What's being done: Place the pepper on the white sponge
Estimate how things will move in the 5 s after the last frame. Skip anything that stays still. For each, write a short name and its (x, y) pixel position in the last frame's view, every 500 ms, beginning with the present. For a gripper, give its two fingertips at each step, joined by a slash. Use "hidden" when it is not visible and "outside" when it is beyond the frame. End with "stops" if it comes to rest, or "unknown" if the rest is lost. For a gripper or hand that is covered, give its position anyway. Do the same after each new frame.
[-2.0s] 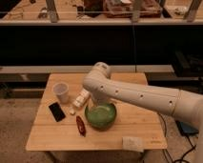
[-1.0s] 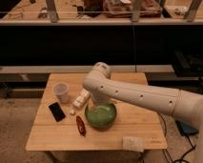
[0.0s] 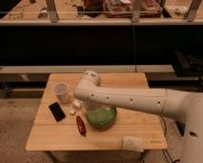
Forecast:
green bowl: (101, 114) (101, 114) (101, 114) (101, 114) (101, 114) (101, 114) (101, 114) (101, 114) (102, 114) (104, 114) (105, 115)
robot's right gripper: (86, 112)/(107, 105) (84, 118)/(104, 109) (79, 119)/(99, 109) (75, 115)/(95, 105) (55, 112)/(76, 101) (58, 117)/(68, 111) (61, 121)/(75, 112) (65, 120)/(82, 111) (68, 118)/(84, 110) (70, 120)/(86, 112) (70, 122)/(86, 114)

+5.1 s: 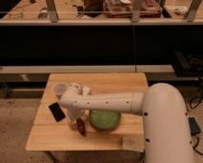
dark red pepper: (81, 126) (81, 125) (82, 124) (82, 123) (82, 123) (89, 119) (92, 112) (99, 109) (107, 108) (115, 111) (118, 116)
robot's right gripper: (70, 123)/(86, 115) (72, 124)/(86, 118) (77, 122)/(80, 120) (77, 122)/(81, 120) (78, 120)/(83, 118) (86, 113)/(91, 111) (90, 109)/(95, 108) (92, 100)/(96, 100) (102, 100)/(107, 100) (117, 103)/(122, 104) (115, 109)/(120, 109)

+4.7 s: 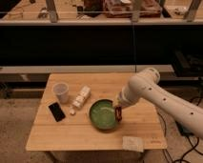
dark red pepper: (118, 113) (117, 118) (120, 124) (128, 126) (134, 129) (137, 134) (138, 136) (137, 137) (137, 137) (135, 136) (133, 135)
robot's right gripper: (117, 105)/(122, 105) (116, 110)/(121, 110) (119, 113)/(124, 114) (130, 118)/(135, 120) (132, 118)/(138, 119) (134, 126)/(142, 126) (133, 126)/(142, 126) (134, 126)/(139, 126) (130, 125)/(140, 126) stops

